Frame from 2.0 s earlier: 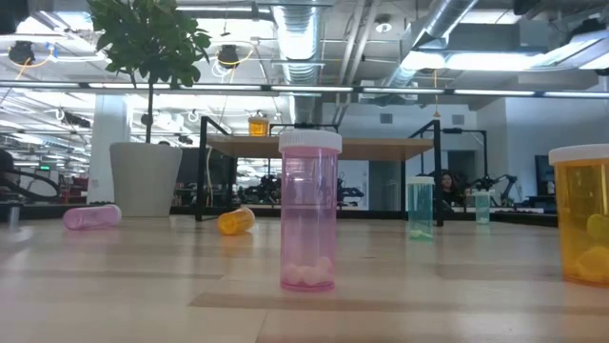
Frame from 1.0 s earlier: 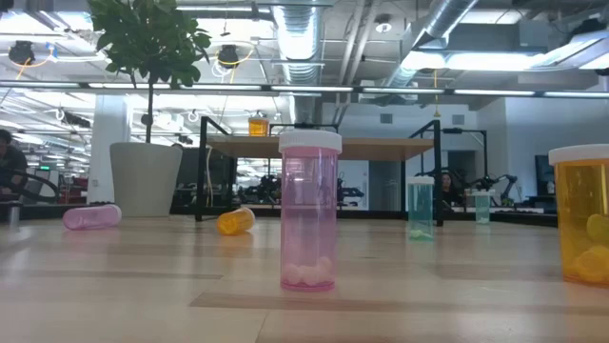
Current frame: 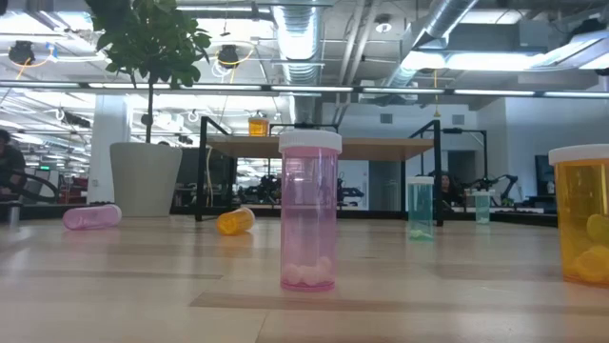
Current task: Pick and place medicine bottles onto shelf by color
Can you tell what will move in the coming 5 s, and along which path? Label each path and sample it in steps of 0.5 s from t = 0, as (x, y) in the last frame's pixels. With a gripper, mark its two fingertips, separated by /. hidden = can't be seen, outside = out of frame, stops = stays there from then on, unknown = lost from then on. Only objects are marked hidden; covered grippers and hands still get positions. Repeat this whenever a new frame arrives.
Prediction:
robot's right gripper: outside (458, 40)/(458, 46) (489, 97)/(491, 99) (488, 123)/(497, 127) (479, 134)/(492, 137) (482, 163)/(491, 161) (467, 159)/(476, 158) (477, 170)/(486, 170) (471, 170)/(493, 172) (475, 183)/(496, 184) (467, 184)/(488, 185)

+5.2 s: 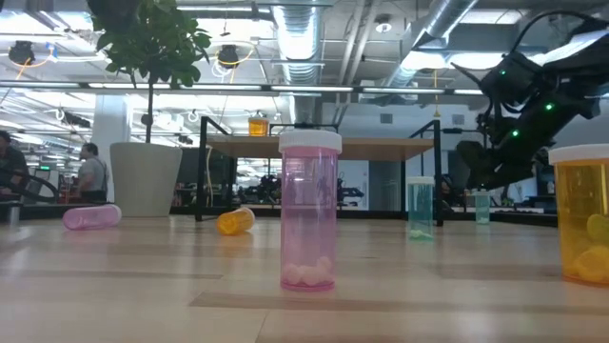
small teal pill bottle: (482, 208) (482, 207) (480, 203) (474, 183) (457, 128) (420, 76) (361, 61) (318, 85) (306, 105) (304, 111) (302, 117)
robot's right gripper: (464, 188)/(484, 189) (469, 199)/(488, 199) (470, 196)/(481, 196) (464, 175)/(476, 177) (449, 112)/(459, 116) (414, 54)/(422, 60) (347, 46)/(355, 52) (304, 76)/(312, 81) (295, 105)/(303, 108) (292, 105)/(300, 108) (292, 110)/(300, 113)

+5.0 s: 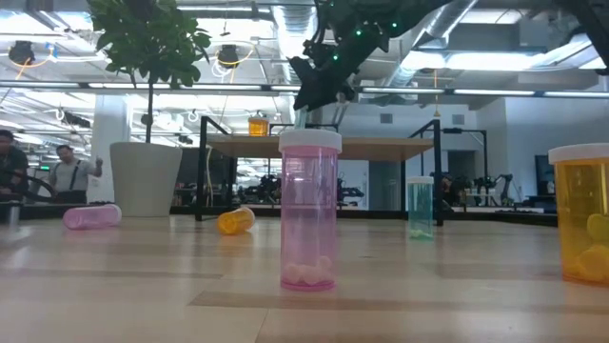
small teal pill bottle: (302, 117) (301, 124) (300, 130) stops
robot's right gripper: (292, 110)/(300, 113) (291, 118)/(299, 121) (294, 119)/(302, 121) (293, 119)/(303, 122) (307, 105)/(317, 108) (339, 47)/(347, 53) outside/(387, 1) outside outside outside outside

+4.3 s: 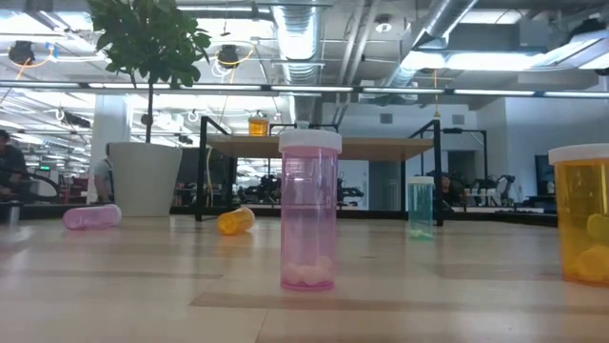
orange pill bottle with white cap: hidden hidden hidden (5, 216) (7, 216) (10, 216) (29, 199) (104, 116) (179, 33) hidden hidden
robot's left gripper: outside outside outside outside outside outside outside (98, 74)/(76, 58) (199, 9)/outside outside outside

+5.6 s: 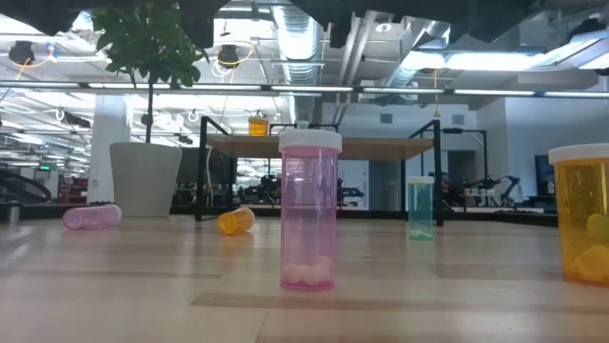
orange pill bottle with white cap: hidden hidden hidden hidden (246, 0) (247, 0) (247, 3) (248, 6) (249, 9) stops
robot's left gripper: outside outside outside outside (260, 9)/outside (240, 11)/outside outside (243, 10)/outside (255, 6)/outside (274, 3)/outside (272, 9)/outside
robot's right gripper: outside outside outside outside outside outside outside/(246, 12) outside/(246, 14) outside/(247, 16) outside/(247, 18) outside/(248, 21)

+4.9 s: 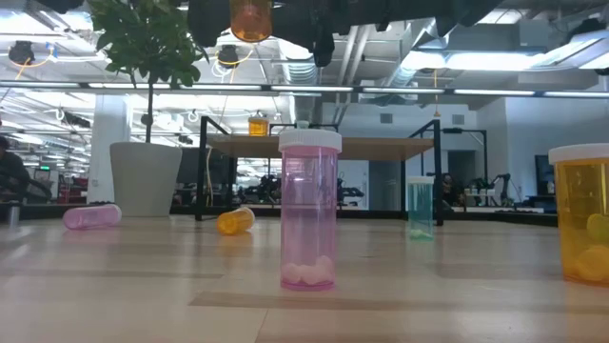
orange pill bottle with white cap: (250, 12) (251, 14) (251, 14) (250, 13) (249, 17) (248, 39) (245, 83) (251, 106) (255, 119) stops
robot's left gripper: (274, 2)/outside outside outside outside outside (245, 38)/(258, 25) (247, 79)/(261, 73) (254, 104)/(268, 99) (252, 122)/(267, 119) (249, 125)/(268, 122) (254, 108)/(276, 102)
robot's right gripper: outside/(247, 21) outside/(248, 23) outside/(248, 23) outside/(248, 22) outside/(258, 37) (297, 25)/(304, 51) stops

